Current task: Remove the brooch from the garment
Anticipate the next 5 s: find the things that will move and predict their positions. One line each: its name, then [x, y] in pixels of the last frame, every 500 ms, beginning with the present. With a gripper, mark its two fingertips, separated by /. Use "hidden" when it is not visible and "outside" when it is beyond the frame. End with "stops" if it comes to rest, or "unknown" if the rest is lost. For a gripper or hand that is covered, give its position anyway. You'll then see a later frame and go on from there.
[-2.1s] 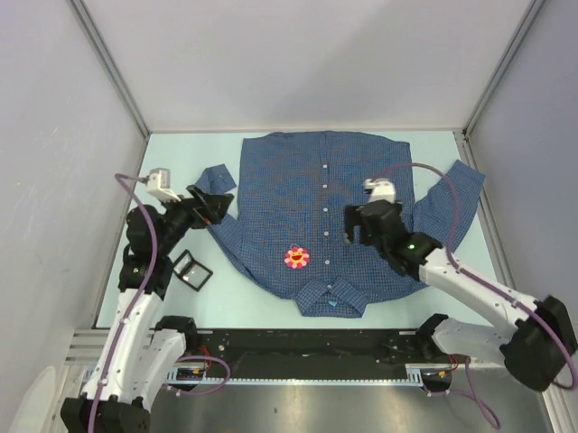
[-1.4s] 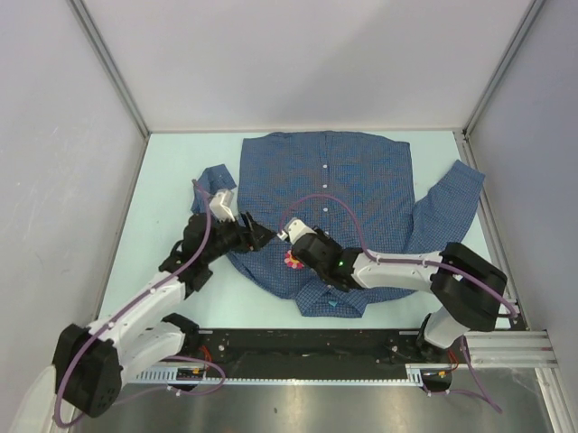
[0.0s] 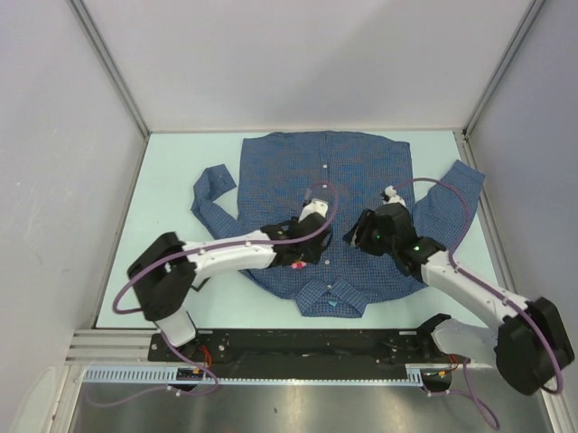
robot's left gripper: [301, 248]/[314, 252] [295, 258]/[306, 264] [300, 257]/[300, 257] [301, 258]/[301, 258] [304, 258]/[304, 258] [301, 254]/[301, 254] [301, 250]/[301, 250] [299, 250]/[301, 250] [287, 251]/[308, 259] [293, 252]/[299, 255] [297, 253]/[297, 253]
robot's right gripper: [345, 238]/[355, 242] [363, 239]/[373, 243] [347, 251]/[358, 253] [322, 251]/[329, 252] [317, 256]/[320, 257] [310, 254]/[313, 254] [306, 250]/[309, 251] [306, 250]/[306, 250] [315, 241]/[318, 243] [327, 247]/[331, 249] [319, 252]/[323, 253]

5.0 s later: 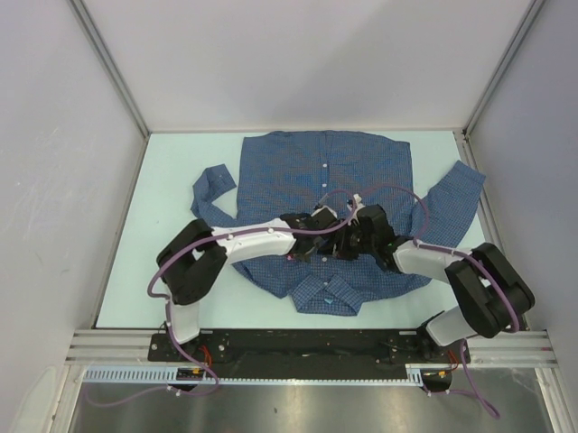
robot's right gripper: [319, 252]/[323, 253] [314, 252]/[318, 253] [310, 250]/[314, 251] [303, 252]/[307, 252] [301, 254]/[305, 253] [299, 255]/[304, 253] [299, 255]/[303, 253] stops

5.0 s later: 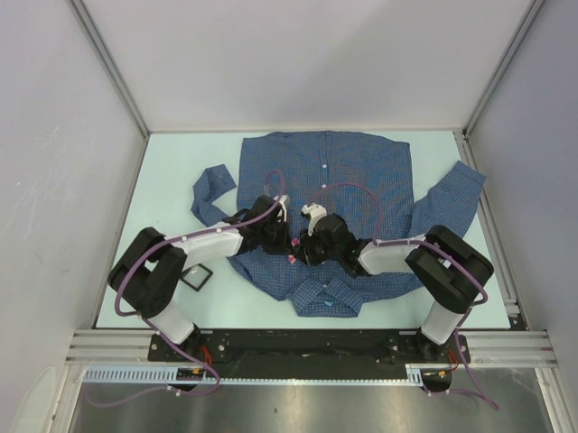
robot's right gripper: [297, 255]/[299, 254] [303, 259]/[303, 259] [308, 243]/[310, 242] [309, 250]/[309, 250] [307, 252]/[307, 252] [303, 253]/[303, 253] [307, 248]/[307, 248] [314, 244]/[314, 244] [313, 246]/[313, 246] [310, 250]/[310, 250] [307, 250]/[307, 250]

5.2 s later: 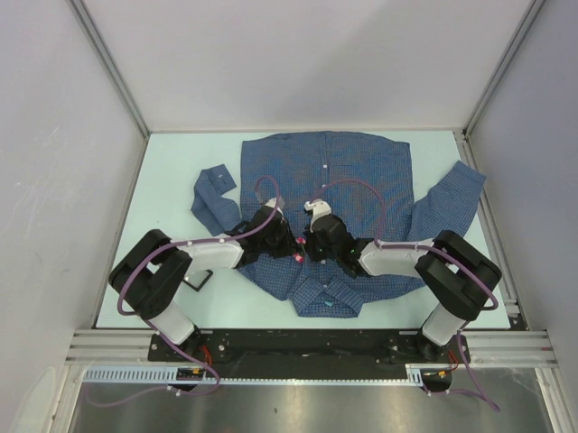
pink flower brooch: [299, 250] [298, 251] hidden [298, 257] [298, 258] [296, 258] [292, 257] [287, 242] [303, 242] [317, 247] [319, 255]
robot's left gripper: [300, 250]/[300, 250] [300, 251]/[300, 251] [299, 252]/[299, 252] [298, 256]/[298, 256] [298, 260]/[298, 260] [301, 250]/[301, 250] [292, 257]/[292, 257] [285, 244]/[285, 244] [303, 235]/[303, 235] [314, 252]/[314, 252] [316, 256]/[316, 256]
robot's right gripper: [306, 248]/[306, 248] [304, 249]/[304, 249] [302, 250]/[302, 250] [304, 250]/[304, 250] [313, 247]/[313, 247] [320, 249]/[321, 249] [328, 246]/[328, 246] [326, 243]/[326, 243] [328, 246]/[331, 245] [332, 255]/[343, 253] [326, 257]/[332, 255]

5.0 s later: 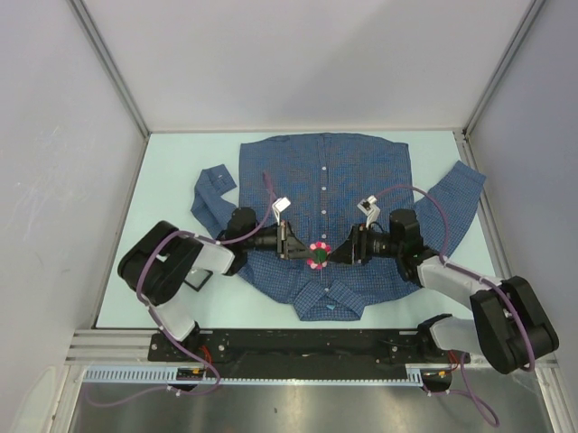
robot's right gripper: [326, 257]/[333, 255] [323, 255]/[326, 253] [323, 260]/[326, 258] [324, 260]/[324, 260] [325, 260]/[325, 260] [325, 259]/[325, 259] [327, 267]/[333, 265] [316, 282]/[319, 281] [314, 280]/[315, 279] stops

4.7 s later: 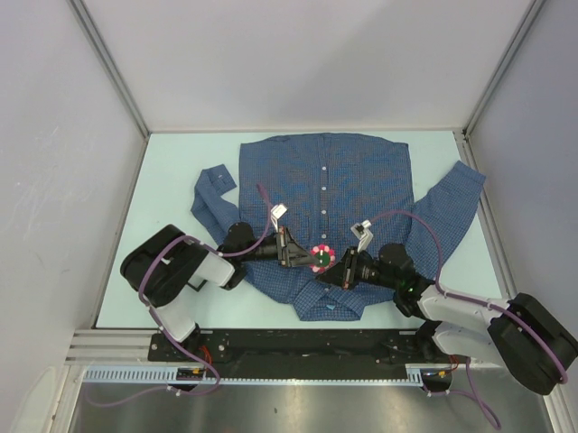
robot's left gripper: [320, 261]/[320, 261] [320, 262]/[320, 262] [320, 263]/[320, 263] [320, 266]/[320, 266] [321, 268]/[321, 268] [320, 268]/[320, 268] [315, 266]/[316, 266] [312, 274]/[321, 278] [324, 279]/[332, 281] [333, 276]/[336, 277] [332, 265]/[336, 265]
robot's right gripper: [316, 276]/[316, 276] [318, 280]/[322, 278] [329, 265]/[334, 264] [326, 261]/[328, 261] [323, 263]/[324, 263] [322, 263]/[323, 263] [322, 261]/[322, 261] [326, 255]/[326, 255] stops

